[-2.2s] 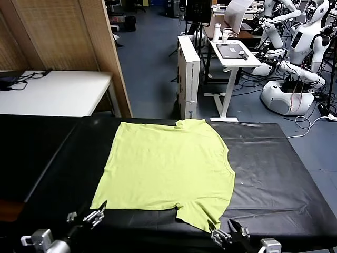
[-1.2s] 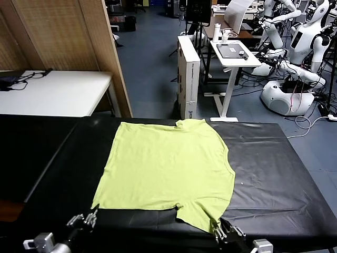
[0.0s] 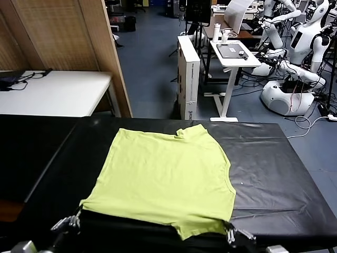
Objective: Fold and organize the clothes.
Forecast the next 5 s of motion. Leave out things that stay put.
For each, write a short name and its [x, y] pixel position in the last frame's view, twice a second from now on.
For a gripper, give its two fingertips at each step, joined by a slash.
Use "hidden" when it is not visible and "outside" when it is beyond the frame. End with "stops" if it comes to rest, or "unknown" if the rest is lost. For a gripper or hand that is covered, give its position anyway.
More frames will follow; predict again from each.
lime green T-shirt: [165, 180] [167, 168] [168, 163] [168, 162] [168, 162] [168, 162] [168, 162] [168, 163] [167, 165] [165, 171] [162, 178]
robot's left gripper: [82, 204]/[84, 203] [88, 175]/[90, 175] [99, 163]/[101, 163] [103, 161]/[105, 161] [96, 162]/[109, 161] [90, 175]/[110, 174] [90, 179]/[109, 178] [93, 180]/[109, 179] [95, 181]/[97, 181] [86, 198]/[89, 197] [66, 202]/[90, 200]
robot's right gripper: [225, 197]/[223, 197] [226, 177]/[224, 178] [221, 169]/[219, 169] [220, 166]/[218, 167] [235, 169]/[216, 173] [235, 189]/[215, 195] [236, 192]/[216, 198] [229, 195]/[224, 196] [232, 200]/[230, 201] [236, 207]/[227, 210] [243, 195]/[222, 203]

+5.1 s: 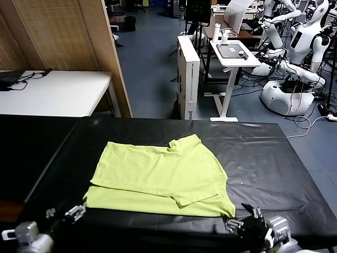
lime green T-shirt: [162, 179] [162, 179] [162, 179] [162, 179] [162, 179] [162, 179] [162, 179] [161, 179] [160, 179] [159, 180] [159, 186]
robot's left gripper: [64, 200]/[87, 197] [77, 170]/[98, 168] [85, 148]/[104, 146] [98, 136]/[115, 136] [101, 139]/[117, 139] [104, 142]/[120, 142] [105, 143]/[120, 143] [112, 141]/[114, 141] [107, 142]/[108, 142] [101, 146]/[103, 146] [101, 161]/[103, 161]
robot's right gripper: [243, 188]/[222, 196] [239, 155]/[220, 160] [221, 139]/[204, 143] [214, 137]/[198, 141] [211, 139]/[196, 143] [209, 140]/[195, 143] [205, 141]/[198, 143] [201, 140]/[200, 140] [203, 136]/[201, 137] [213, 149]/[211, 149] [218, 176]/[217, 177]

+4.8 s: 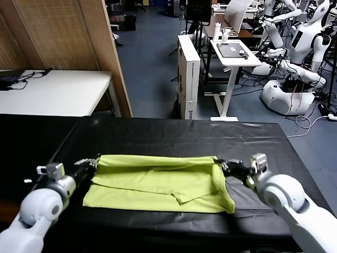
robot's left gripper: [100, 153]/[102, 153] [101, 170]/[103, 170] [95, 180]/[97, 180] [77, 188]/[98, 185] [82, 166]/[102, 163] [88, 167]/[106, 164] [92, 169]/[108, 166] [96, 166]/[98, 166] [93, 164]/[99, 163] [80, 172]/[98, 170] [81, 183]/[96, 180]
robot's right gripper: [217, 166]/[216, 167] [217, 185]/[215, 185] [215, 186]/[213, 187] [228, 168]/[210, 176] [229, 157]/[211, 160] [226, 161]/[209, 163] [221, 163]/[213, 164] [219, 162]/[218, 162] [221, 156]/[215, 157] [235, 149]/[217, 152] [244, 156]/[226, 159]

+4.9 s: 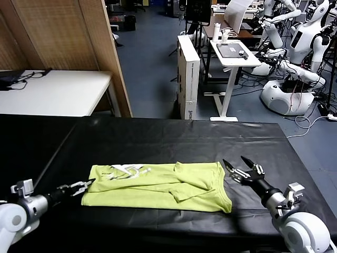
lime green T-shirt: [158, 187] [159, 187] [160, 187] [159, 187] [151, 186] [124, 184] [140, 184] [145, 185] [149, 186] [152, 187] [152, 187]
robot's left gripper: [80, 182]/[95, 179] [84, 186]/[99, 182] [95, 188]/[108, 185] [95, 188]/[108, 185] [98, 185]/[100, 184] [60, 174]/[63, 174] [118, 174]/[120, 174] [161, 177]/[163, 177] [171, 179]/[174, 180] [168, 182]/[185, 183] [136, 170]/[155, 172]
robot's right gripper: [244, 156]/[226, 159] [245, 157]/[226, 159] [243, 157]/[225, 160] [240, 158]/[222, 161] [240, 158]/[221, 162] [236, 161]/[217, 164] [244, 168]/[225, 172] [245, 173]/[225, 176] [243, 174]/[223, 178] [233, 172]/[214, 178] [207, 167]/[189, 178]

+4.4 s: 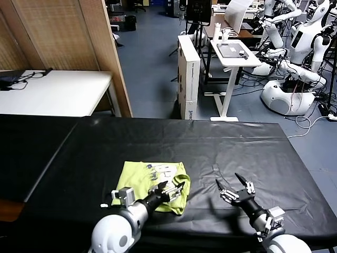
lime green T-shirt: [152, 187] [152, 187] [152, 187] [152, 187] [153, 187] [153, 187] [153, 187] [153, 187] [153, 187] [153, 187] [118, 182]
robot's left gripper: [171, 182]/[183, 183] [143, 170]/[161, 172] [131, 174]/[150, 176] [131, 176]/[150, 177] [130, 176]/[149, 178] [121, 170]/[140, 171] [118, 176]/[135, 174] [116, 178]/[132, 173] [118, 180]/[134, 175] [125, 176]/[131, 175] [108, 175]/[110, 174]
robot's right gripper: [237, 173]/[217, 178] [212, 167]/[194, 177] [186, 173]/[170, 188] [193, 169]/[176, 183] [209, 165]/[191, 173] [205, 164]/[186, 172] [208, 171]/[189, 179] [206, 173]/[188, 181] [205, 172]/[186, 180] stops

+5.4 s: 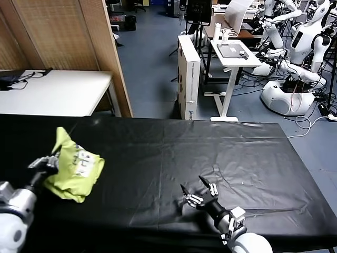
lime green T-shirt: [73, 168] [112, 177] [134, 182] [135, 183] [149, 182] [179, 179] [208, 177] [219, 177] [223, 177] stops
robot's left gripper: [59, 151]/[62, 151] [124, 173]/[126, 173] [159, 175]/[165, 175] [127, 158]/[147, 161] [105, 157]/[127, 158] [91, 159]/[113, 159] [98, 164]/[120, 163] [102, 166]/[123, 165] [106, 165]/[127, 165] [92, 168]/[115, 168] [85, 188]/[110, 189]
robot's right gripper: [201, 175]/[182, 183] [201, 179]/[182, 187] [194, 179]/[176, 185] [178, 186]/[160, 191] [161, 187]/[153, 189] [196, 179]/[194, 180] [234, 180]/[232, 179] [255, 175]/[253, 175] [263, 178]/[247, 177] [275, 159]/[252, 161] [277, 180]/[252, 179]

